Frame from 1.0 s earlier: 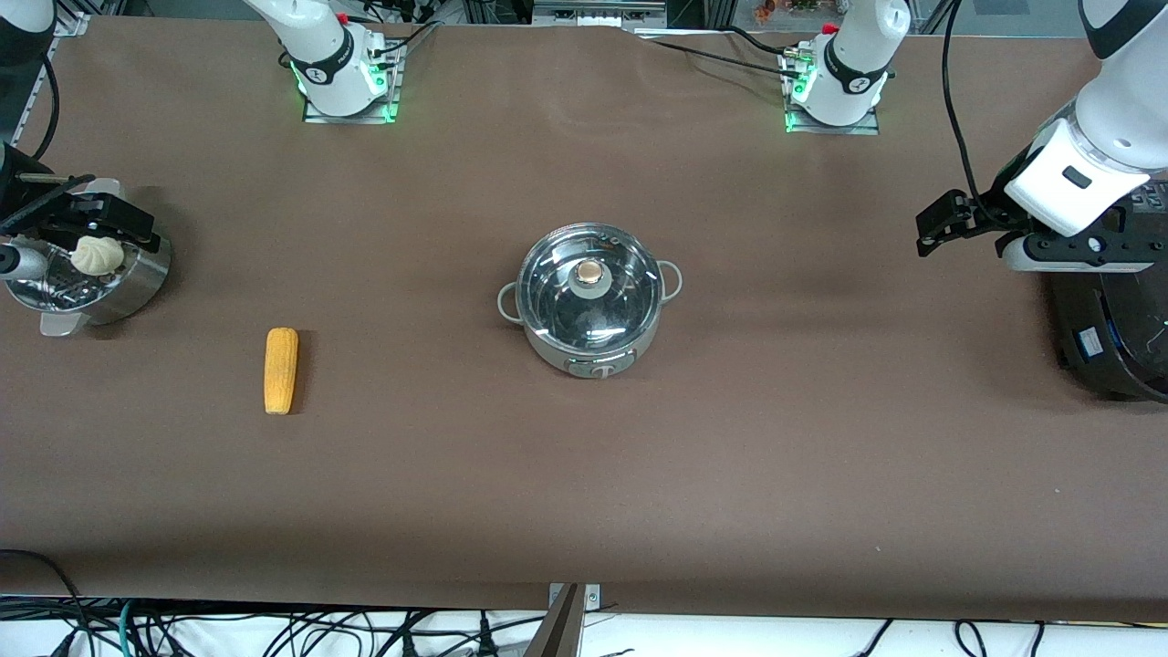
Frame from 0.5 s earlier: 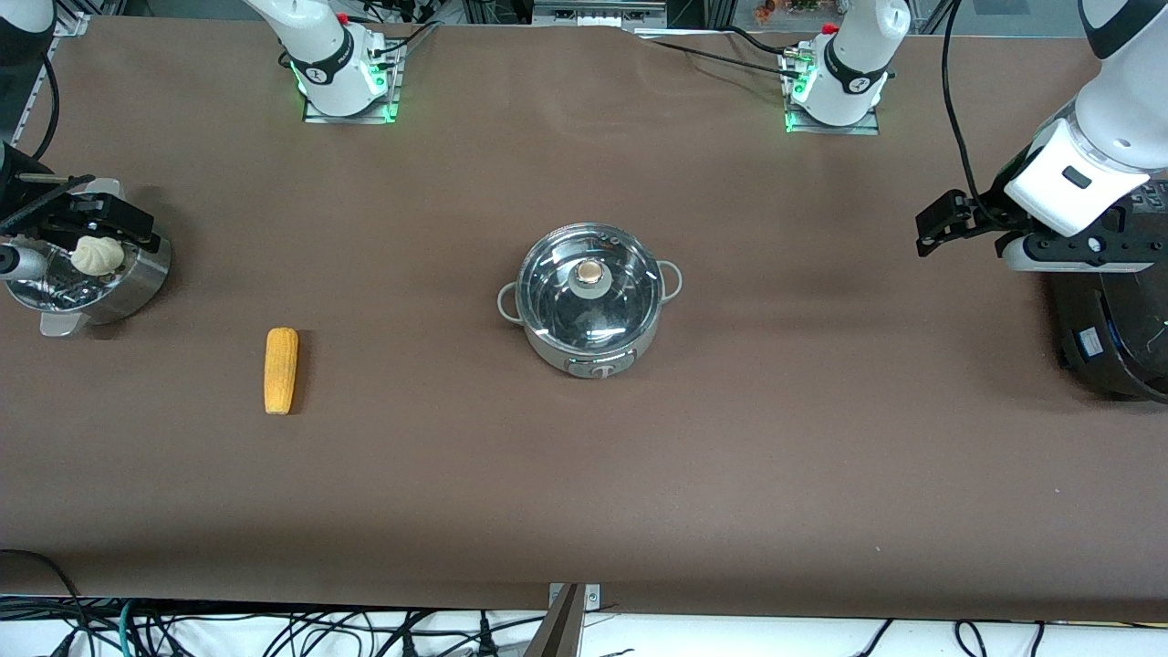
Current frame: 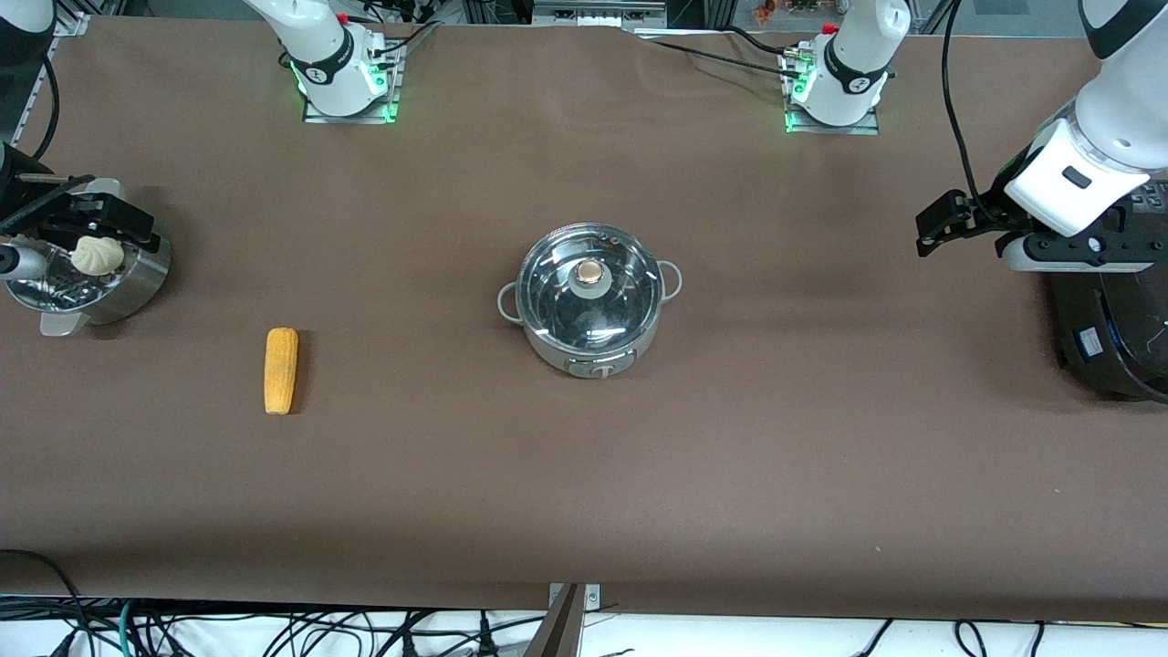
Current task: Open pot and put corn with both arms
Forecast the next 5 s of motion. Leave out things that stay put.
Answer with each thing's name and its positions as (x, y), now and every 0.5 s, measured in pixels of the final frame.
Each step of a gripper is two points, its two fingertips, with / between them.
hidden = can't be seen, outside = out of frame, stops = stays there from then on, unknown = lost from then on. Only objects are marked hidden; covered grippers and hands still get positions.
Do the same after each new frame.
yellow corn cob: (281, 370) (281, 370) (281, 370) (281, 370) (281, 370) (281, 370) (276, 370) (305, 360) (383, 336) (460, 311) (552, 307)
glass pot lid with knob: (588, 287) (588, 287) (588, 287) (588, 287) (588, 287) (588, 287) (588, 287) (637, 287) (747, 289) (858, 291) (853, 328)
robot's left gripper: (922, 248)/(995, 249) (922, 248)/(995, 249) (920, 248)/(993, 249) (904, 248)/(975, 250) (669, 257)/(731, 265) (579, 280)/(632, 287) (562, 275)/(616, 281) (570, 277)/(606, 281) (625, 259)/(655, 259) (847, 267)/(884, 272) (848, 337)/(876, 345)
robot's right gripper: (79, 244)/(153, 246) (78, 244)/(152, 246) (80, 256)/(154, 259) (148, 312)/(209, 314) (221, 356)/(271, 357) (235, 358)/(283, 360) (246, 363)/(289, 364) (259, 364)/(282, 365) (301, 350)/(321, 349) (420, 313)/(438, 313) (561, 284)/(579, 284)

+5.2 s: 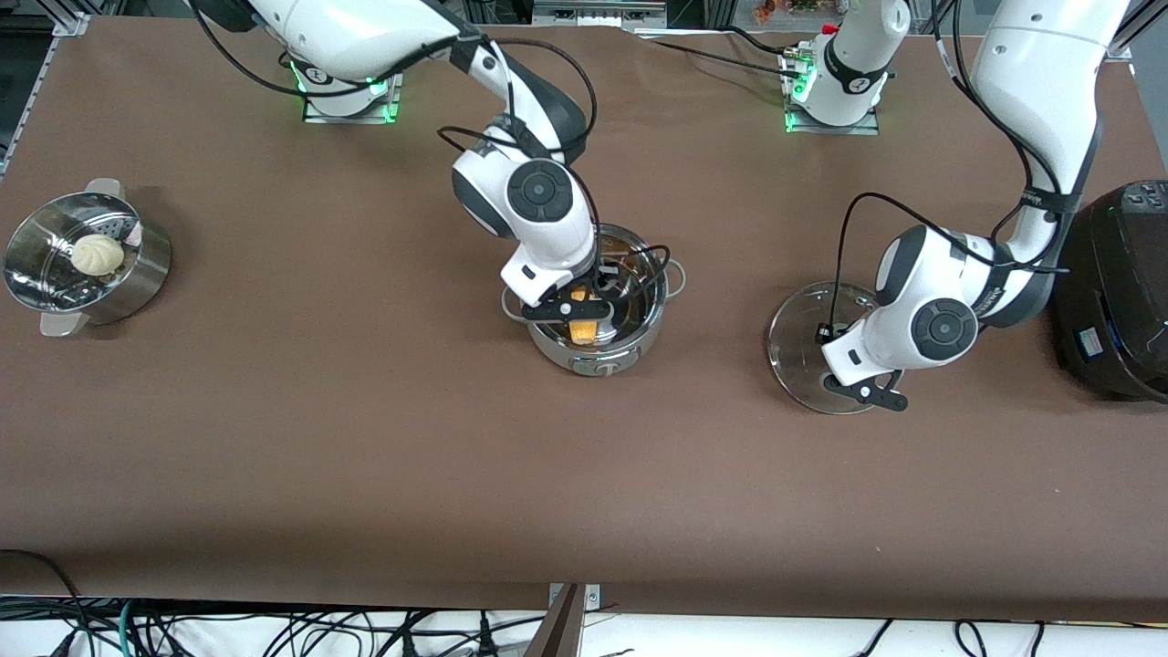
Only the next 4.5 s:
yellow corn cob: (584, 308) (588, 314) (591, 312) (592, 309) (594, 306) (604, 306) stops
robot's left gripper: (831, 341)/(857, 348) (875, 338)/(933, 348) (947, 270)/(1024, 277) (951, 264)/(1027, 268) stops
robot's right gripper: (571, 291)/(589, 290) (576, 302)/(593, 302) (580, 300)/(597, 299) (580, 295)/(597, 295) (581, 292)/(598, 292) (566, 292)/(610, 292) (535, 292)/(590, 294) (380, 367)/(441, 370) (216, 360)/(282, 376) (63, 224)/(131, 250)

